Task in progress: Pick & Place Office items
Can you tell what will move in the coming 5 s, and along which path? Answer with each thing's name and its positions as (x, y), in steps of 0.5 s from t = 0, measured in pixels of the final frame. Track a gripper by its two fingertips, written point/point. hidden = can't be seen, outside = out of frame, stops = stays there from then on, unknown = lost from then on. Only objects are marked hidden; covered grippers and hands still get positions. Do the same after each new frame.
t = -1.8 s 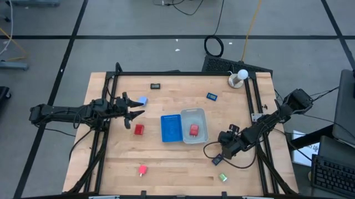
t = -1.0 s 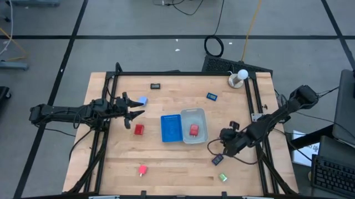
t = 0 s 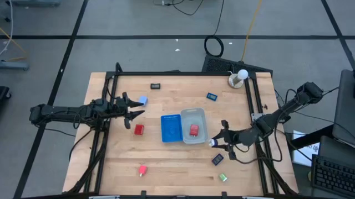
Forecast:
purple and white plug charger: (213, 143) (212, 130) (214, 111) (214, 104) (212, 108) (202, 114) (194, 119) hidden hidden hidden hidden
robot's right gripper: (212, 146)/(211, 140) (211, 134)/(210, 128) (211, 114)/(211, 109) (211, 105)/(212, 99) (211, 111)/(211, 106) (199, 118)/(199, 113) (192, 122)/(192, 117) (192, 120)/(192, 115) (193, 116)/(194, 111) (190, 120)/(191, 115) (191, 124)/(191, 119)

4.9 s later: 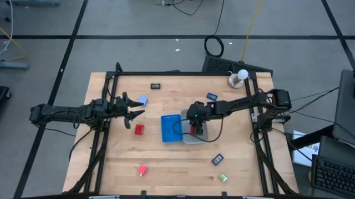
robot's right gripper: (190, 123)/(191, 119) (191, 124)/(191, 120) (191, 125)/(191, 119) (191, 125)/(191, 119) (190, 125)/(191, 118) (191, 125)/(192, 117) (199, 141)/(197, 133) (208, 160)/(205, 151) (218, 158)/(215, 150) (220, 162)/(216, 154) (219, 163)/(215, 156)

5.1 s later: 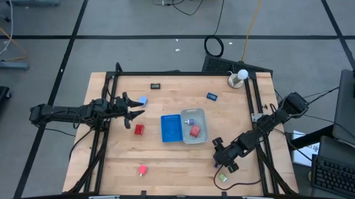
dark blue digital timer: (219, 163) (217, 162) (216, 162) (214, 159) (212, 148) (211, 130) (210, 109) (207, 108) (202, 110) (198, 112) (195, 114)
robot's left gripper: (144, 104)/(145, 110) (144, 104)/(145, 110) (144, 104)/(145, 110) (144, 104)/(145, 110) (144, 104)/(145, 110) (144, 104)/(145, 110) (144, 103)/(145, 110) (146, 98)/(147, 104) (166, 101)/(167, 107) (183, 104)/(184, 111) (192, 112)/(192, 120)
robot's right gripper: (219, 163)/(215, 156) (218, 161)/(216, 157) (217, 160)/(216, 158) (217, 159)/(216, 157) (215, 149)/(214, 146) (213, 129)/(212, 126) (211, 108)/(211, 105) (207, 108)/(207, 106) (203, 110)/(203, 107) (199, 113)/(199, 111) (194, 116)/(194, 113)

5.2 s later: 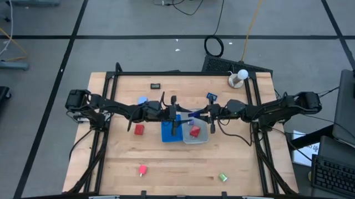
dark blue digital timer: (194, 114) (194, 117) (194, 116) (194, 115) (194, 114) (186, 111) (176, 109) (170, 116) (166, 122) (167, 126) (167, 127)
robot's left gripper: (192, 112)/(192, 120) (192, 111)/(192, 119) (192, 114)/(192, 118) (192, 115)/(192, 117) (192, 112)/(192, 115) (187, 111)/(187, 112) (172, 108)/(172, 110) (163, 111)/(164, 113) (166, 122)/(166, 124) (167, 125)/(167, 126) (167, 125)/(167, 127)
robot's right gripper: (194, 116)/(194, 113) (194, 118)/(194, 115) (194, 118)/(194, 115) (194, 118)/(194, 115) (195, 120)/(195, 114) (204, 117)/(204, 110) (210, 117)/(209, 110) stops

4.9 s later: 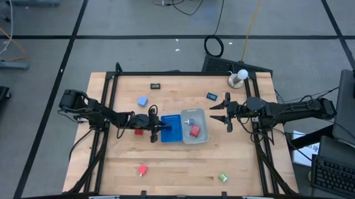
robot's left gripper: (167, 125)/(167, 127) (167, 125)/(168, 127) (168, 123)/(169, 128) (169, 129)/(168, 134) (167, 132)/(167, 135) (168, 132)/(168, 134) (169, 129)/(169, 130) (171, 123)/(172, 124) (165, 115)/(165, 116) (149, 111)/(149, 112) (144, 110)/(144, 111)

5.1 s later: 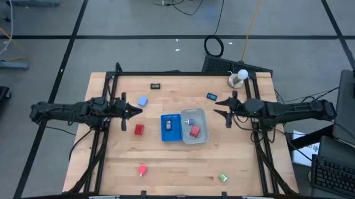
bright blue digital timer: (212, 97) (212, 97) (212, 97) (212, 97) (212, 97) (212, 97) (213, 98) (213, 99) (211, 98) (206, 101) (202, 106)
robot's left gripper: (143, 110)/(143, 111) (139, 108)/(140, 109) (139, 107)/(140, 108) (140, 107)/(140, 108) (140, 107)/(140, 108) (139, 107)/(140, 108) (139, 107)/(140, 108) (140, 107)/(140, 108) (143, 106)/(143, 109) (149, 102)/(151, 109) (157, 103)/(159, 107)
robot's right gripper: (214, 110)/(215, 104) (215, 107)/(217, 102) (215, 103)/(218, 97) (212, 100)/(217, 94) (211, 101)/(215, 94) (210, 103)/(214, 96) (213, 105)/(215, 100) (212, 104)/(215, 100) (210, 98)/(212, 93) (205, 104)/(206, 99) (202, 110)/(202, 104)

